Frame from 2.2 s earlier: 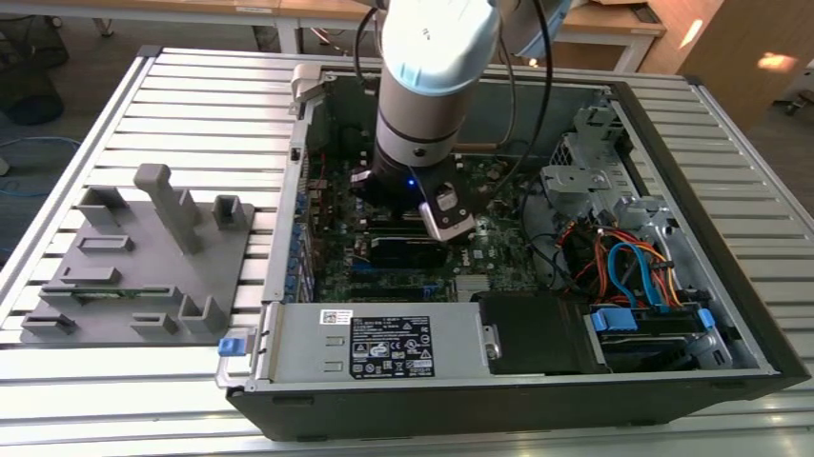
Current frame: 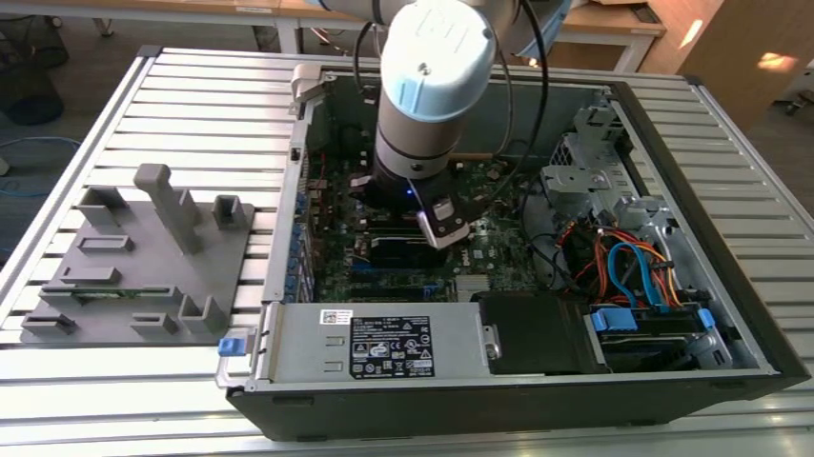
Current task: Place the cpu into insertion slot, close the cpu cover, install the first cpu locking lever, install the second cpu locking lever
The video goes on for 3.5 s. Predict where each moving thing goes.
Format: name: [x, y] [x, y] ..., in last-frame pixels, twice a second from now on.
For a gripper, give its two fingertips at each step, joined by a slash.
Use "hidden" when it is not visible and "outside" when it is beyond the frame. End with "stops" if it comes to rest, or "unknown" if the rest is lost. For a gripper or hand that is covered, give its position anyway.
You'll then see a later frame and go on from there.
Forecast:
gripper: [398, 218]/[398, 218] [396, 218]/[396, 218] [396, 216]/[396, 216] [396, 212]/[396, 212] [396, 207]/[396, 207] stops

